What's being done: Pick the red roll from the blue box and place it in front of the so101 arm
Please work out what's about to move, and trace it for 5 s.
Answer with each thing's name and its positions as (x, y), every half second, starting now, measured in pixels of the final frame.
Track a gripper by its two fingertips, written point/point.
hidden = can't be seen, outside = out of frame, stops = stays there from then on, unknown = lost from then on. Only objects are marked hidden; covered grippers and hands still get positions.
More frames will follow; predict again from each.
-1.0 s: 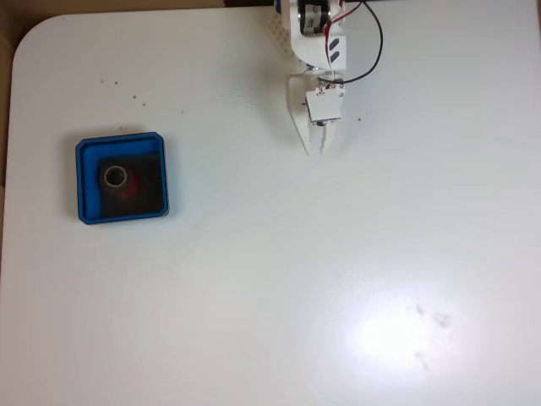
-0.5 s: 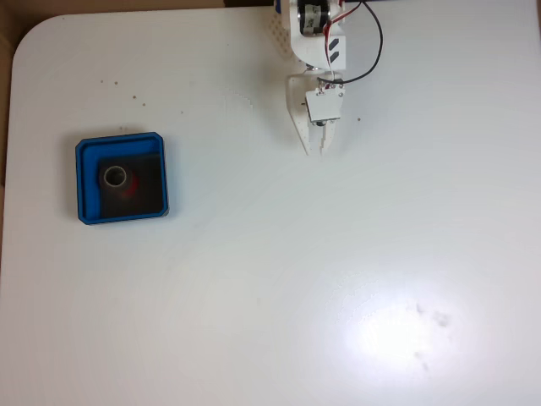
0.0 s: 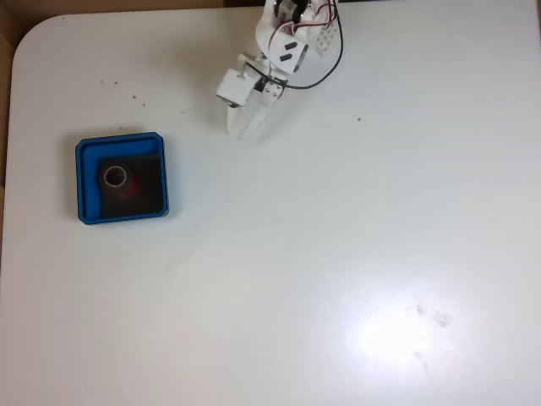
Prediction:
red tape roll: (118, 180) (118, 180) (118, 180) (118, 180) (118, 180) (118, 180) (117, 179) (100, 173) (129, 161) (241, 151) (308, 164)
gripper: (232, 138)/(233, 139) (181, 94)/(182, 96) (160, 114)/(160, 115) (126, 161)/(126, 163) (115, 184)/(115, 194) (120, 189)/(120, 202) (123, 189)/(123, 198) (119, 188)/(119, 189) (99, 182)/(99, 182) (245, 175)/(245, 176) (321, 177)/(321, 178)

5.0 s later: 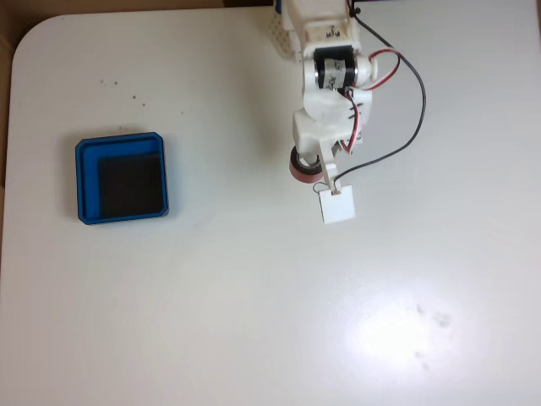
red tape roll: (308, 164) (308, 190) (310, 178) (311, 167) (313, 162) (313, 159) (311, 162) stops
gripper: (321, 177)/(321, 178) (321, 200)/(322, 200) (319, 194)/(319, 195) (323, 177)/(324, 177) (330, 166)/(330, 166) (324, 167)/(324, 167) (317, 168)/(324, 171) (320, 176)/(329, 180) (323, 163)/(334, 164) (321, 150)/(332, 150) (320, 158)/(330, 158)

